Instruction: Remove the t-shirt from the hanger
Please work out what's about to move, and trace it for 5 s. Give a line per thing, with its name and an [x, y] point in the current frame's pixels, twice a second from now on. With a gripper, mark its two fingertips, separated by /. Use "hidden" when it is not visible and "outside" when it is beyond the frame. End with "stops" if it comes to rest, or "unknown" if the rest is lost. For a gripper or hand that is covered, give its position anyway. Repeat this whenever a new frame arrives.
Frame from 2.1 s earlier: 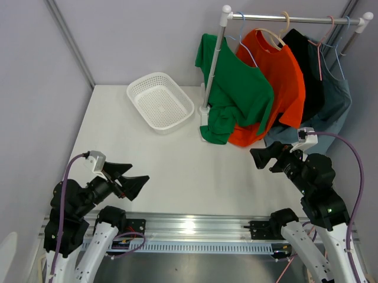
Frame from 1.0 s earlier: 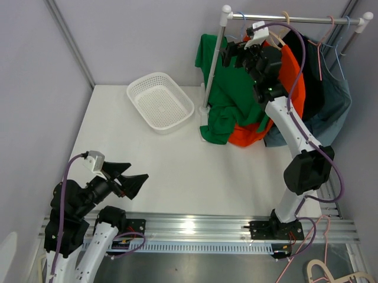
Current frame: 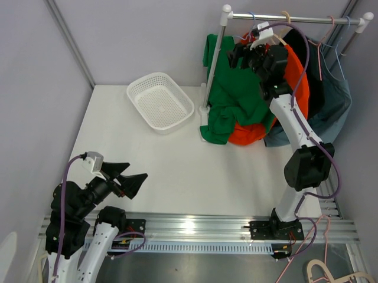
green t-shirt: [236, 90] [237, 90] [236, 90] [235, 91] [233, 99] [230, 120] [226, 136] [221, 131] [219, 126] [218, 125] [209, 137]
light blue wire hanger: [246, 48] [247, 48] [246, 49] [246, 50] [248, 61] [255, 91] [247, 111] [238, 105] [230, 101] [232, 93] [234, 141]
robot's left gripper: [129, 163]/[146, 172] [129, 163]/[146, 173] [129, 163]/[146, 173] [129, 163]/[146, 172] [130, 161]/[147, 168] [130, 147]/[146, 156] [183, 143]/[201, 161] [201, 151]/[220, 167] [222, 154]/[222, 154] [213, 172]/[213, 172] [190, 119]/[190, 119]
robot's right gripper: [226, 52]/[243, 46] [239, 33]/[259, 27] [236, 30]/[248, 28] [241, 39]/[245, 39] [240, 25]/[240, 25] [259, 77]/[259, 77] [245, 99]/[245, 99] [242, 83]/[242, 83] [230, 86]/[230, 86] [240, 63]/[240, 63] [238, 115]/[238, 115]

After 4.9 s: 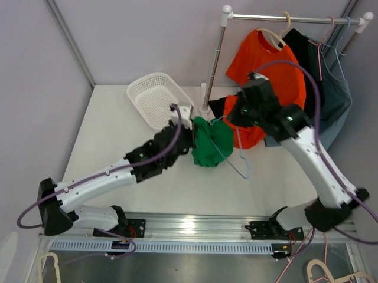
green t-shirt: [211, 143] [192, 101] [156, 67] [155, 75] [160, 102] [157, 105] stops
orange t-shirt: [263, 88] [262, 88] [262, 88] [262, 88] [262, 88] [262, 88] [262, 88] [262, 88] [259, 86] [263, 97] [252, 123]
light blue wire hanger: [232, 141] [251, 137] [261, 87] [247, 58] [238, 57] stops
beige plastic hanger: [278, 47] [278, 47] [278, 47] hidden [278, 47] hidden [278, 47] [278, 47] [272, 42] [291, 50] hidden
robot's left gripper: [197, 127]/[197, 127] [172, 52]/[172, 52] outside [151, 7]/[151, 7] [152, 112]/[158, 105] [149, 107]/[163, 93] [163, 104]/[181, 96] [162, 100]/[181, 93] [166, 99]/[186, 94] [203, 103]/[224, 116] [235, 141]/[246, 165]
robot's right gripper: [229, 116]/[229, 116] [255, 115]/[255, 115] [269, 57]/[269, 57] [246, 35]/[246, 35] [230, 41]/[235, 41] [259, 38]/[280, 41] [286, 33]/[305, 37] [279, 37]/[289, 38] [274, 35]/[276, 35] [295, 36]/[297, 37] [286, 92]/[287, 93]

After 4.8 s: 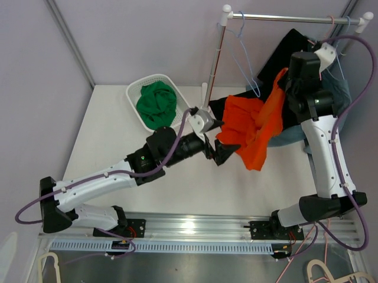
orange t-shirt: [255, 122] [248, 124] [247, 143] [234, 151] [222, 135] [163, 95] [136, 74] [144, 69] [163, 84] [172, 107] [172, 114]
light blue wire hanger: [239, 54] [237, 55] [232, 56] [232, 53] [233, 52] [231, 48] [229, 47] [228, 49] stops
beige plastic hanger: hidden hidden [270, 121] [273, 121] [275, 102] [269, 66] [265, 52] [263, 56] [263, 63] [273, 65] [266, 56]
robot's left gripper: [225, 123]/[240, 144] [249, 148]/[260, 170] [249, 188]/[249, 188] [238, 165]/[238, 165] [208, 114]/[208, 114] outside [153, 14]/[153, 14] outside outside [159, 47]/[159, 47] [146, 80]/[146, 80]
robot's right gripper: [288, 77]/[289, 78] [279, 97]/[280, 98] [288, 89]/[289, 90] [277, 96]/[278, 97] [279, 80]/[281, 80] [268, 27]/[269, 27] [268, 30]/[270, 30] [264, 38]/[265, 39] [262, 43]/[263, 43] [275, 41]/[276, 42] [268, 35]/[269, 35]

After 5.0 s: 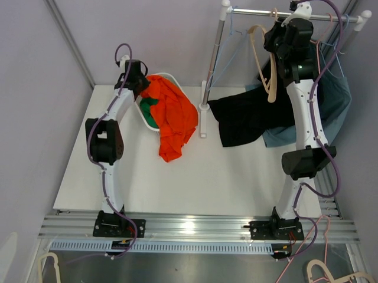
black t-shirt: [279, 93] [279, 93] [279, 93] [279, 93] [278, 93] [277, 94] [276, 94] [268, 96] [265, 92] [261, 110] [251, 126]
beige plastic hanger: [266, 55] [258, 54] [255, 50] [253, 51] [257, 53] stops
pink wire hanger: [316, 51] [316, 51] [316, 51] [316, 52] [316, 52] [316, 52] [316, 52] [312, 55] [313, 47] [303, 77] [288, 119]
robot's left gripper: [146, 84]/[146, 84] [149, 104]/[158, 97] [144, 97]/[159, 85] [145, 90]/[161, 78] [154, 90]/[175, 83] [188, 90]/[211, 95] [195, 86]/[218, 94] [201, 84]/[223, 93] [201, 84]/[224, 94] [217, 99]/[238, 115] [239, 163]/[252, 185]
robot's right gripper: [267, 35]/[268, 35] [257, 35]/[259, 35] [258, 29]/[260, 29] [251, 35]/[252, 35] [270, 38]/[293, 44] [307, 39]/[327, 48] [308, 43]/[326, 51] [310, 47]/[311, 48] [311, 40]/[311, 40] [306, 53]/[306, 53] [297, 102]/[297, 102]

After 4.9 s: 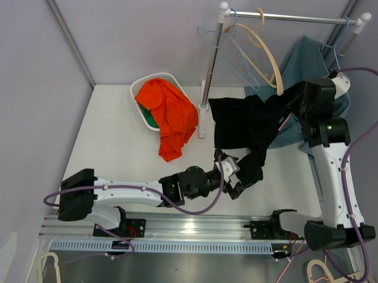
black t-shirt: [252, 125] [247, 133] [239, 144] [229, 143] [208, 114] [190, 87] [177, 73] [162, 91] [170, 106] stops
pink wire hanger: [288, 118] [284, 128] [270, 139] [275, 144] [287, 134] [294, 120] [294, 107] [283, 105] [282, 88] [283, 66] [278, 52]
robot's left gripper: [238, 159]/[252, 181] [252, 171]/[253, 172] [238, 201]/[238, 201] [213, 139]/[213, 139] [187, 80]/[187, 80] [197, 15]/[197, 15] outside [138, 10]/[138, 10] [158, 82]/[158, 82] [159, 112]/[174, 103] [163, 107]/[181, 99]
robot's right gripper: [297, 101]/[297, 101] [289, 113]/[289, 113] [272, 122]/[272, 122] [275, 134]/[275, 134] [292, 114]/[292, 114] [311, 110]/[311, 110] [296, 89]/[296, 89] [283, 89]/[283, 89] [281, 75]/[281, 75] [285, 48]/[285, 48] [276, 40]/[276, 40]

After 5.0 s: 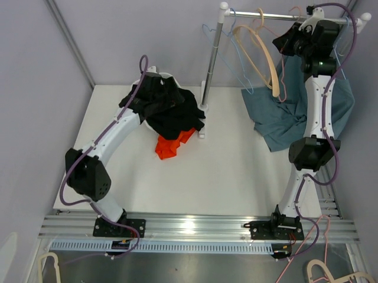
grey-blue t-shirt: [300, 100] [300, 100] [300, 100] [300, 100] [300, 100] [293, 103] [288, 99] [279, 114] [276, 143] [274, 150] [261, 171]
blue wire hanger: [334, 58] [334, 58] [334, 58] [334, 58] [334, 58] [332, 60] [322, 50] [311, 80] [309, 119] [304, 127] [295, 137]
robot's left gripper: [164, 106]/[182, 99] [166, 104]/[186, 99] [176, 103]/[197, 101] [177, 91]/[200, 91] [190, 66]/[213, 68] [197, 71]/[220, 74] [194, 75]/[218, 80] [204, 101]/[226, 114] [241, 163]/[253, 187] [275, 182]/[275, 182] [244, 194]/[244, 194]
robot's right gripper: [274, 41]/[274, 41] [265, 42]/[268, 43] [287, 50]/[304, 54] [327, 47]/[347, 53] [330, 48]/[348, 54] [332, 55]/[332, 55] [321, 43]/[321, 43] [308, 72]/[308, 72] [310, 114]/[310, 114] [308, 122]/[308, 122] [299, 126]/[299, 126]

